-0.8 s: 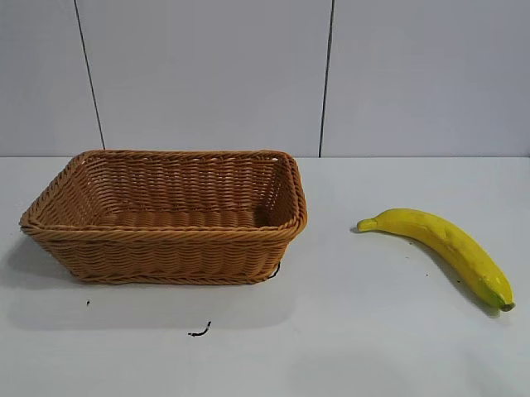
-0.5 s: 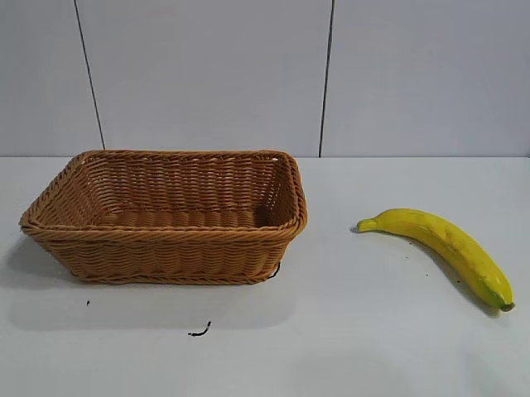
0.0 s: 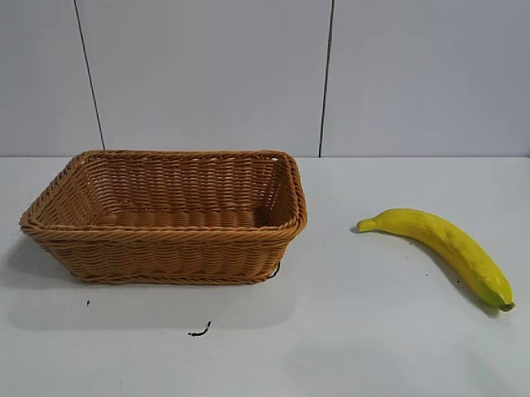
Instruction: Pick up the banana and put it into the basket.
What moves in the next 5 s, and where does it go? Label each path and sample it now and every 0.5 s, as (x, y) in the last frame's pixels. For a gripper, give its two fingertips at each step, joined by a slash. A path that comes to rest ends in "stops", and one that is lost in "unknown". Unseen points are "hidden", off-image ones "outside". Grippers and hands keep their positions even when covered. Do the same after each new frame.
yellow banana: (447, 248) (447, 248) (447, 248) (447, 248) (447, 248) (447, 247) (448, 241) (447, 218) (440, 124) (367, 102) (250, 129)
black robot gripper: outside outside outside (462, 159)/(525, 142) (435, 210)/(500, 193) (419, 247)/(479, 230) (430, 247)/(476, 233) (437, 229)/(473, 216) (430, 136)/(469, 121) (356, 115)/(394, 102) (237, 143)/(270, 135)

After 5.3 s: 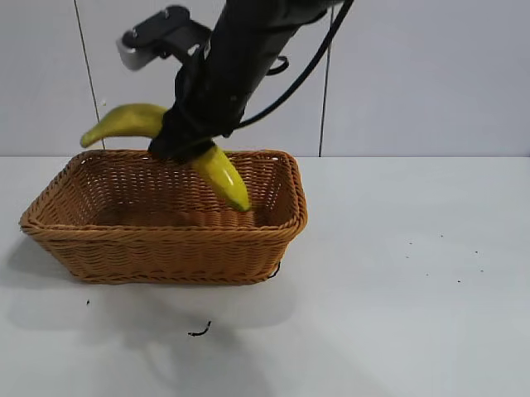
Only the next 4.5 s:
yellow banana: (176, 146) (175, 196) (175, 212) (175, 218) stops
black robot gripper: (161, 160)/(190, 156) (164, 187)/(185, 187) (194, 150)/(236, 141) (254, 106)/(319, 91) (383, 106)/(452, 103) (446, 120)/(516, 119) outside outside outside outside

